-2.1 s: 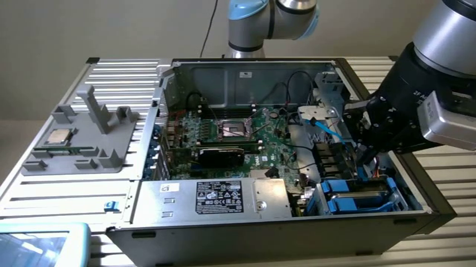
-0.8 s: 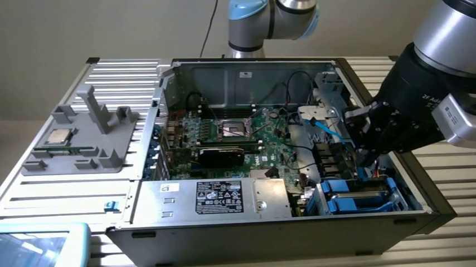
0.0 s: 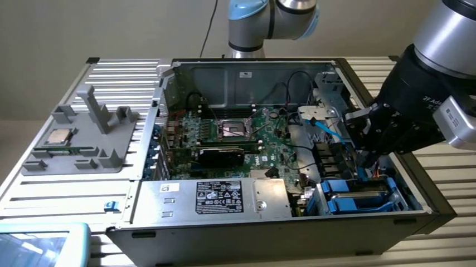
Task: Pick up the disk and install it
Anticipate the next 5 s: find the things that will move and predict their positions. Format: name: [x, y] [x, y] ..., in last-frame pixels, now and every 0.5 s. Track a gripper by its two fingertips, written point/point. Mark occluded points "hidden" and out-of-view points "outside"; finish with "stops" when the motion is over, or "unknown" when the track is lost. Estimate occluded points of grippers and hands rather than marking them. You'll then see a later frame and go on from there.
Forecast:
gripper: [364, 161]/[365, 161] [366, 167]/[366, 167] [365, 168]/[365, 168] [365, 170]/[365, 170] [364, 172]/[364, 172] [364, 171]/[364, 171] [365, 171]/[365, 171] [365, 172]/[365, 172] [365, 173]/[365, 173] stops

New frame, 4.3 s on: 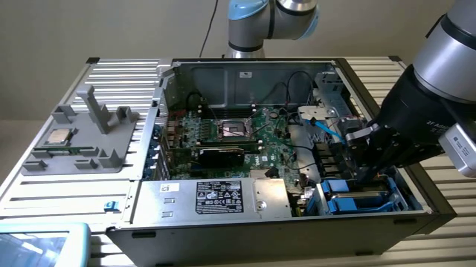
gripper: [364, 174]/[364, 174] [363, 176]/[363, 176] [363, 176]/[363, 176] [368, 171]/[368, 171] [376, 170]/[376, 170] [375, 172]/[375, 172] [372, 175]/[373, 175] [371, 176]/[371, 176] [371, 175]/[371, 175] [377, 168]/[377, 168] [378, 159]/[378, 159]

